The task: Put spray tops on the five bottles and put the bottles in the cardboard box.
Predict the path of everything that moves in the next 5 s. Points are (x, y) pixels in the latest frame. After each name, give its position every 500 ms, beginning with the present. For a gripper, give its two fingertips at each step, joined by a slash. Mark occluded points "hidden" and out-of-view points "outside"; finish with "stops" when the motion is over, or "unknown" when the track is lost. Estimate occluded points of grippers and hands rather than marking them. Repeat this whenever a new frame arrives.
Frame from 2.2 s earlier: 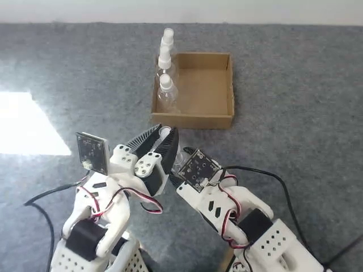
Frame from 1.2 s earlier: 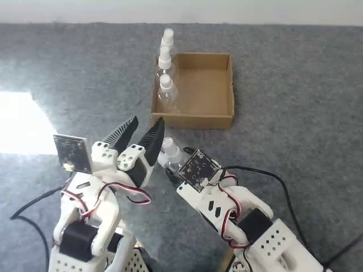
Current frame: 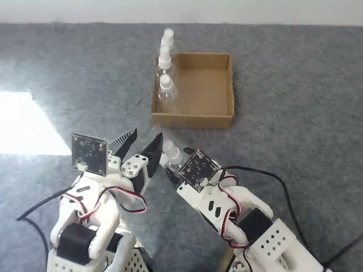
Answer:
clear spray bottle with white top: (176, 160) (175, 160) (191, 150) (197, 155) (214, 137) (216, 106) (210, 78) (210, 66) (210, 53) (213, 51) (217, 51)
left gripper: (136, 128)/(162, 132) (102, 125)/(127, 122) (87, 132)/(109, 125) stops
right gripper: (166, 168)/(184, 148) (166, 168)/(184, 148) (177, 155)/(197, 138) (183, 159)/(204, 141) (195, 136)/(220, 118) (196, 103)/(223, 89) (193, 77)/(219, 65) (195, 64)/(220, 55) (196, 51)/(220, 45) (201, 49)/(225, 44) (206, 49)/(229, 45)

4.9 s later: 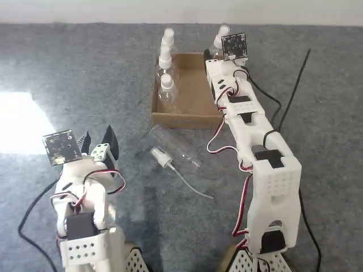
clear spray bottle with white top: (217, 52) (216, 50) (218, 51) (222, 53) (224, 52) (224, 55) (217, 65) stops
right gripper: (206, 50)/(229, 45) (206, 47)/(229, 44) (207, 49)/(231, 46) (211, 56)/(234, 53) (212, 57)/(235, 54) (216, 61)/(239, 58) (215, 60)/(239, 60) (209, 64)/(231, 68) (202, 68)/(223, 77) (197, 69)/(218, 81) (195, 67)/(216, 79)

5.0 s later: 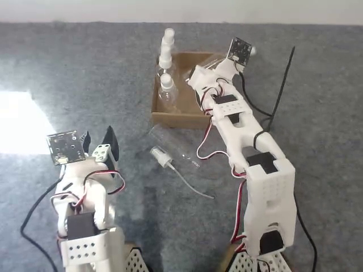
clear spray bottle with white top: (217, 65) (217, 65) (217, 62) (216, 58) (216, 55) (216, 53) (216, 46) (215, 40) (213, 38) (211, 36) (217, 37)
brown cardboard box: (193, 91) (193, 91) (196, 89) (198, 87) stops
clear spray bottle with white top: (168, 97) (168, 97) (174, 96) (180, 95) (183, 96) stops
right gripper: (195, 67)/(216, 79) (195, 67)/(216, 79) (195, 65)/(216, 75) (195, 61)/(215, 71) (196, 58)/(215, 69) (197, 58)/(217, 67) (199, 55)/(220, 60) (200, 56)/(221, 57) (200, 55)/(222, 54) (200, 55)/(222, 50) (205, 51)/(228, 42)

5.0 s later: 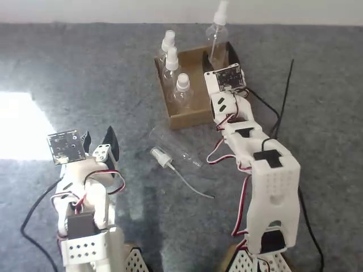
clear spray bottle with white top: (217, 37) (239, 38) (244, 54) (224, 80) (192, 111) (165, 139) (155, 151) (161, 150) (168, 154) (176, 160) (178, 159)
left gripper: (88, 131)/(110, 126) (88, 131)/(110, 126) (88, 131)/(110, 126) (88, 131)/(110, 126) (88, 131)/(110, 126) (92, 128)/(114, 123) (112, 114)/(135, 111) (122, 117)/(147, 116) (128, 120)/(151, 120) (130, 123)/(153, 124) (117, 123)/(140, 121)
right gripper: (205, 51)/(228, 42) (223, 50)/(249, 44) (225, 68)/(255, 61) (206, 96)/(236, 86) (179, 131)/(206, 114) (157, 162)/(181, 139) (149, 173)/(171, 149) (152, 171)/(175, 147) (153, 170)/(178, 148) (156, 172)/(183, 153) (160, 171)/(187, 152)

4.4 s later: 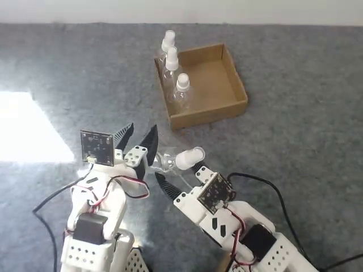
clear spray bottle with white top: (175, 160) (177, 160) (179, 159) (189, 148) (210, 122) (226, 95) (217, 63) (215, 48) (217, 45) (216, 47) (215, 49)
left gripper: (133, 123)/(156, 124) (120, 123)/(143, 122) (107, 123)/(129, 120) (98, 124)/(120, 119) (95, 125)/(118, 120) (93, 126)/(115, 120) stops
right gripper: (155, 172)/(183, 153) (159, 171)/(187, 152) (164, 171)/(190, 152) (174, 159)/(202, 142) (193, 132)/(224, 118) (208, 106)/(239, 95) (205, 81)/(231, 71) (204, 66)/(227, 59) (208, 62)/(229, 55) stops

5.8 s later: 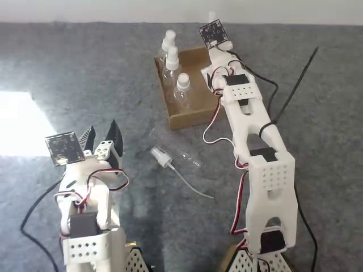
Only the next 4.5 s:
left gripper: (92, 126)/(114, 120) (92, 126)/(114, 120) (92, 126)/(114, 120) (92, 126)/(114, 120) (86, 127)/(108, 120) (84, 128)/(105, 120) stops
right gripper: (205, 65)/(231, 57) (205, 65)/(232, 57) (205, 68)/(232, 60) (208, 71)/(234, 64) (208, 74)/(235, 65) (199, 91)/(226, 77) (185, 120)/(211, 101) (176, 146)/(199, 126) (168, 157)/(189, 137) (165, 159)/(184, 140)

